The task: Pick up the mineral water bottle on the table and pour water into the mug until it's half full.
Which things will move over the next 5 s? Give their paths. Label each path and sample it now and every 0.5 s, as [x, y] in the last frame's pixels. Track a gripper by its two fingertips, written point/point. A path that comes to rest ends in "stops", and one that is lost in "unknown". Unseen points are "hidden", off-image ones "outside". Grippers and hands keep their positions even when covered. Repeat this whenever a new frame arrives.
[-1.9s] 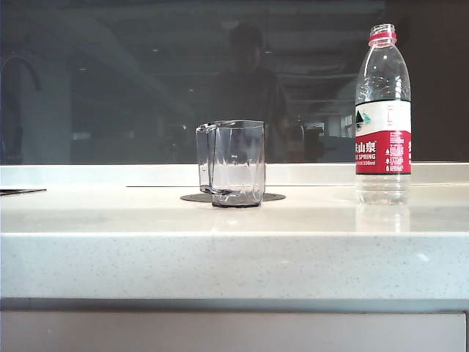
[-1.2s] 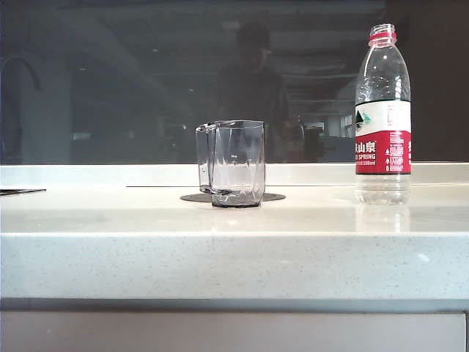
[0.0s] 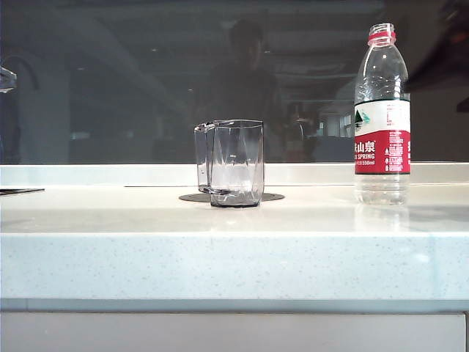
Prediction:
clear water bottle with red and white label: [383, 116] [383, 116] [376, 116] [375, 116] [374, 116] [372, 115] [370, 100] [345, 96] [336, 97] [338, 101] [341, 103]
robot's right gripper: [427, 80]/outside [376, 135]/[436, 141] [347, 154]/[400, 160] [340, 144]/[392, 150] [347, 145]/[387, 149] [348, 146]/[387, 149] [349, 130]/[388, 126] [335, 125]/[371, 109] [329, 127]/[360, 102] [345, 132]/[370, 102] [342, 125]/[366, 93]

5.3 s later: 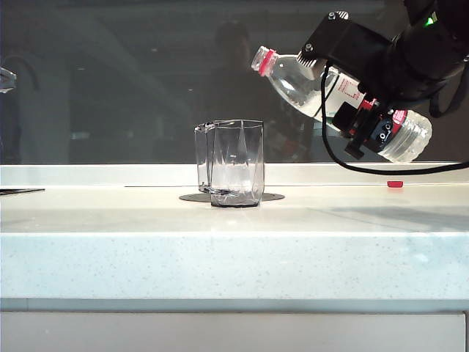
clear water bottle with red and white label: [342, 103] [344, 114] [349, 119] [353, 116] [351, 108] [349, 100] [350, 97] stops
robot's right gripper: [346, 133]/[368, 102] [350, 146]/[365, 111] [360, 147]/[368, 109] [368, 137]/[373, 98] [366, 131]/[370, 92] [365, 118]/[367, 77] [366, 118]/[368, 77] [369, 116]/[369, 75] [365, 115]/[365, 74] stops

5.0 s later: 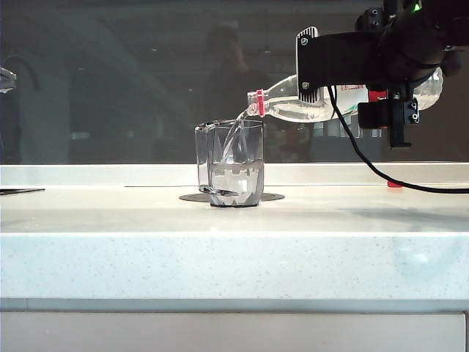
clear water bottle with red and white label: [347, 95] [346, 94] [346, 90] [344, 84] [346, 76] [348, 69] [358, 86] [365, 108] [362, 115] stops
robot's left gripper: [11, 81]/[11, 81] [11, 81]/[11, 81] [11, 81]/[11, 81] [11, 81]/[11, 81] [11, 81]/[11, 81] [11, 81]/[11, 81] [11, 80]/[11, 80] [11, 81]/[11, 81] [11, 81]/[11, 81] [11, 80]/[11, 80] outside
robot's right gripper: [365, 113]/[364, 72] [365, 113]/[364, 72] [363, 113]/[366, 72] [357, 109]/[369, 75] [352, 107]/[374, 78] [336, 98]/[371, 88] [353, 118]/[389, 118] [341, 144]/[375, 147] [334, 145]/[377, 149] [342, 150]/[400, 155] [337, 126]/[397, 140]

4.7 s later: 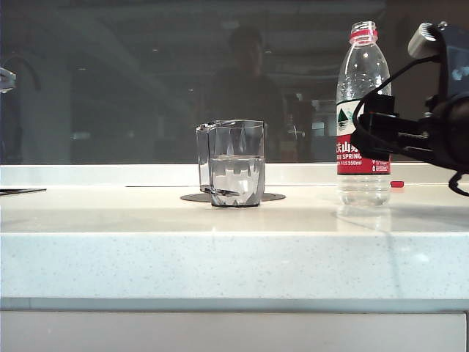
robot's left gripper: [11, 80]/[11, 80] outside outside outside outside stops
robot's right gripper: [353, 140]/[412, 149] [327, 96]/[362, 111] [358, 19]/[359, 20] [380, 15]/[381, 16] outside outside [405, 11]/[406, 12] [459, 32]/[460, 32] outside outside outside

